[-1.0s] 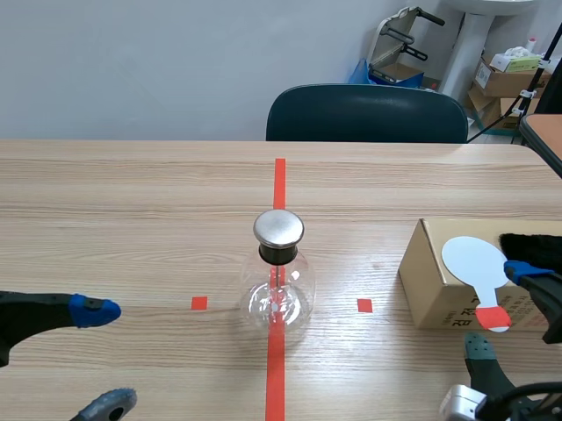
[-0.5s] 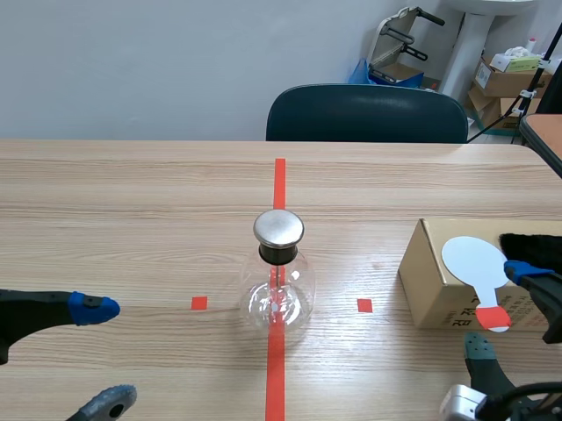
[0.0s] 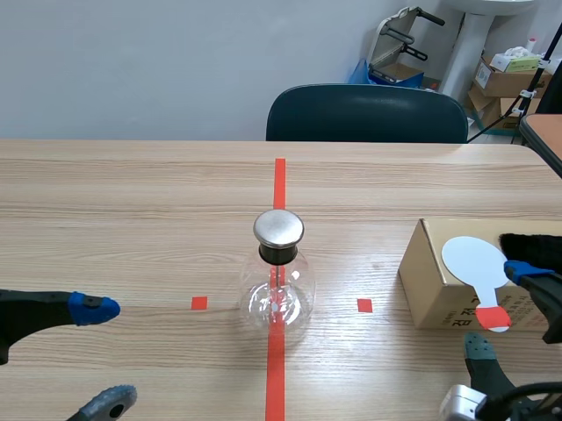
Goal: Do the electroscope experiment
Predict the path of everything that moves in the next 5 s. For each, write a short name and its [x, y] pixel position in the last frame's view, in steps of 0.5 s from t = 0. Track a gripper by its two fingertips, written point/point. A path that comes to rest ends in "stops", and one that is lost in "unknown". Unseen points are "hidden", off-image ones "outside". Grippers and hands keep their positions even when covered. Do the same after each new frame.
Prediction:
robot's left gripper: [116, 317]/[130, 384] [116, 317]/[130, 384] [116, 297]/[139, 356] [109, 251]/[109, 251] [34, 195]/[84, 211] [101, 242]/[156, 274] [97, 251]/[151, 285] [94, 248]/[147, 282] stops
robot's right gripper: [471, 342]/[512, 278] [471, 342]/[512, 278] [475, 344]/[527, 281] [444, 328]/[527, 248] [389, 276]/[473, 190] [354, 190]/[448, 136] [333, 209]/[421, 144] [333, 211]/[420, 147] [333, 204]/[421, 144] stops

